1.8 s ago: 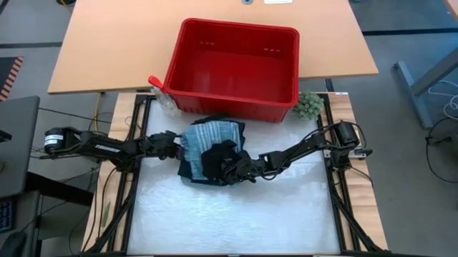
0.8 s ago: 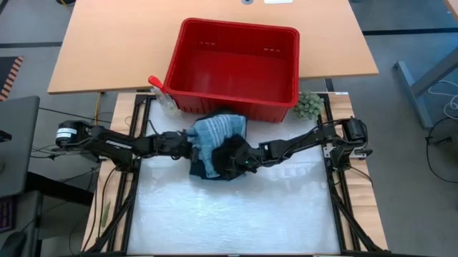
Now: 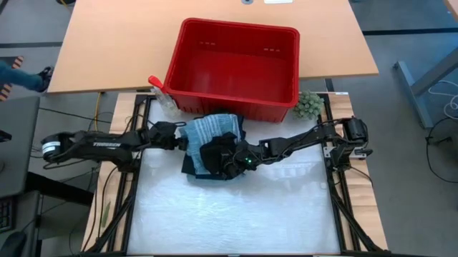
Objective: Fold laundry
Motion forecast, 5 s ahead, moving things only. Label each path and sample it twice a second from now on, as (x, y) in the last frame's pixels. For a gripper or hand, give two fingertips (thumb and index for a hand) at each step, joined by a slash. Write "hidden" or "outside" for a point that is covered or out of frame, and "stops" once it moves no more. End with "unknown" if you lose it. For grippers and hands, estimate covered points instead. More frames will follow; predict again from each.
stack of folded blue and black clothes: (213, 146) (217, 147) (217, 147) (215, 148) (213, 132) (212, 106) (221, 73) (229, 47) (230, 46) (232, 57) (234, 62)
hand on the left: outside outside outside outside outside outside outside (204, 231)/(190, 218) (203, 221)/(190, 209) (194, 213)/(180, 201) (183, 217)/(168, 205)
hand on the right: outside outside outside outside outside outside outside (268, 241)/(280, 227) (265, 233)/(277, 219) (267, 229)/(280, 215) (272, 231)/(287, 216)
robot's left gripper: (184, 142)/(191, 143) (194, 143)/(200, 144) (199, 147)/(200, 148) (202, 146)/(203, 146) (200, 138)/(201, 138) (201, 109)/(201, 109) (209, 76)/(209, 76) (221, 50)/(221, 51) (220, 46)/(221, 46) (202, 50)/(209, 53) (190, 37)/(198, 41)
robot's right gripper: (232, 165)/(234, 164) (232, 167)/(234, 166) (232, 166)/(234, 166) (231, 165)/(233, 164) (228, 153)/(230, 152) (230, 125)/(232, 124) (240, 91)/(241, 89) (246, 65)/(247, 64) (242, 62)/(244, 61) (249, 72)/(251, 71) (253, 75)/(261, 72)

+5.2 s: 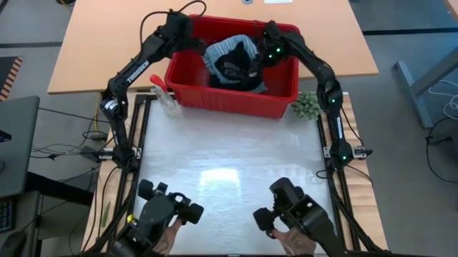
hand on the left: (180, 221)/(164, 209) (179, 235)/(163, 223) outside outside outside outside outside outside outside outside outside
hand on the right: (273, 231)/(290, 216) (284, 242)/(301, 227) outside outside outside outside outside outside outside outside outside
robot's left gripper: (189, 35)/(198, 39) (193, 35)/(202, 40) (191, 63)/(198, 71) (187, 78)/(191, 87) (191, 85)/(194, 92) (197, 100)/(198, 104) (196, 125)/(196, 125) (190, 132)/(190, 132) (184, 131)/(184, 131) (181, 133)/(181, 133) (176, 134)/(176, 134)
robot's right gripper: (255, 71)/(265, 68) (258, 58)/(268, 54) (250, 103)/(255, 92) (270, 116)/(273, 111) (278, 97)/(278, 97) (263, 96)/(263, 96) (255, 125)/(255, 125) (268, 135)/(268, 135) (280, 134)/(280, 133) (282, 138)/(282, 138) (285, 142)/(285, 141)

